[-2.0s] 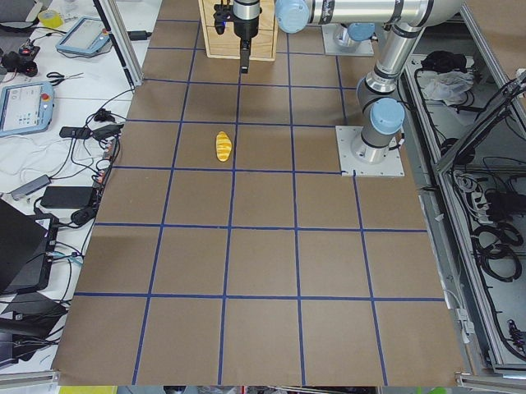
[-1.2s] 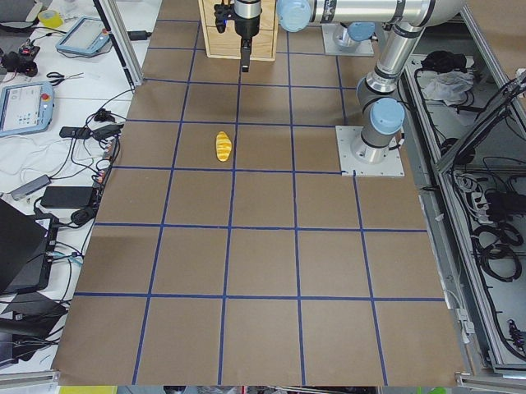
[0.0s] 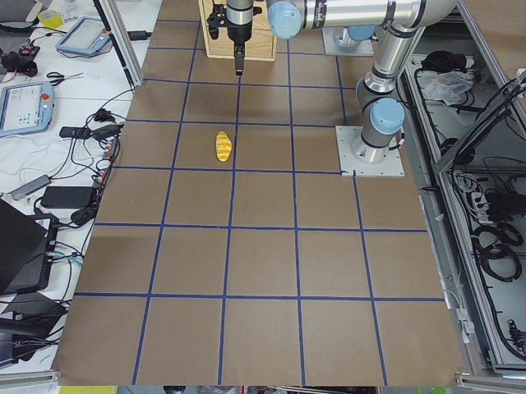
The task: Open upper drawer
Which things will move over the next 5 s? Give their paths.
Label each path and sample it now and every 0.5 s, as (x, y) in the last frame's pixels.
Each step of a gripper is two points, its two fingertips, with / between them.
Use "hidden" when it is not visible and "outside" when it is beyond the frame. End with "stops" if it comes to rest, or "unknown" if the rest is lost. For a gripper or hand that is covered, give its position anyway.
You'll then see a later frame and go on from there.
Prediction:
robot's left gripper: (244, 77)/(242, 58) (238, 68)/(236, 50) (238, 57)/(236, 39) (238, 51)/(236, 33) (237, 45)/(236, 26) (239, 41)/(236, 22) (238, 34)/(235, 15) (240, 29)/(236, 10) stops

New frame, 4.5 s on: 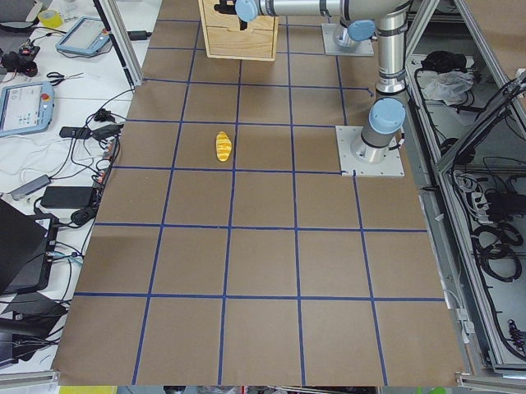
robot's left gripper: (242, 28)/(237, 10) (242, 30)/(237, 12) (242, 31)/(237, 13) (241, 31)/(236, 12) (239, 31)/(234, 13) (237, 32)/(233, 14) (236, 33)/(231, 15) (235, 33)/(230, 15) (233, 36)/(229, 19) (229, 40)/(225, 23) (227, 44)/(223, 26)

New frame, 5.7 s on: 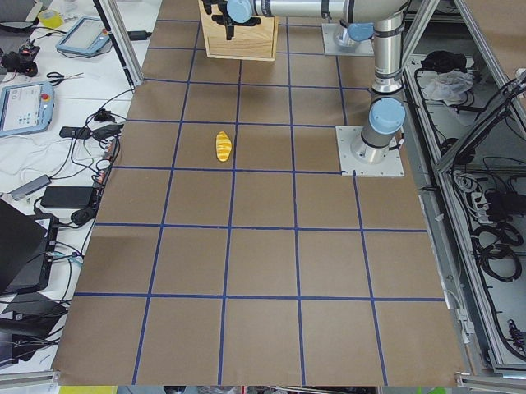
robot's left gripper: (230, 40)/(225, 22) (232, 40)/(227, 22) (232, 42)/(227, 24) (232, 39)/(227, 21) (232, 40)/(227, 23) (231, 42)/(226, 24) (229, 44)/(224, 27) (226, 48)/(222, 31) (226, 50)/(221, 33) stops

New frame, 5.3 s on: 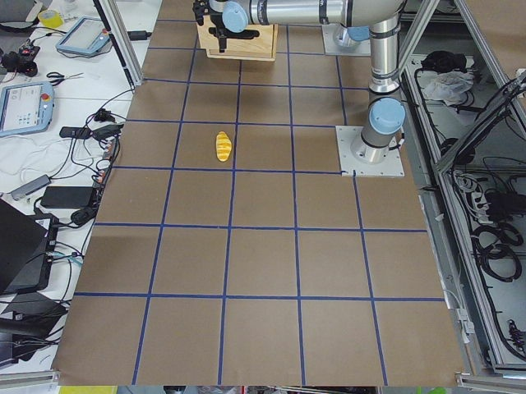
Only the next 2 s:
robot's left gripper: (224, 54)/(219, 37) (223, 55)/(218, 38) (227, 45)/(221, 27) (224, 46)/(221, 28) (229, 65)/(230, 48)

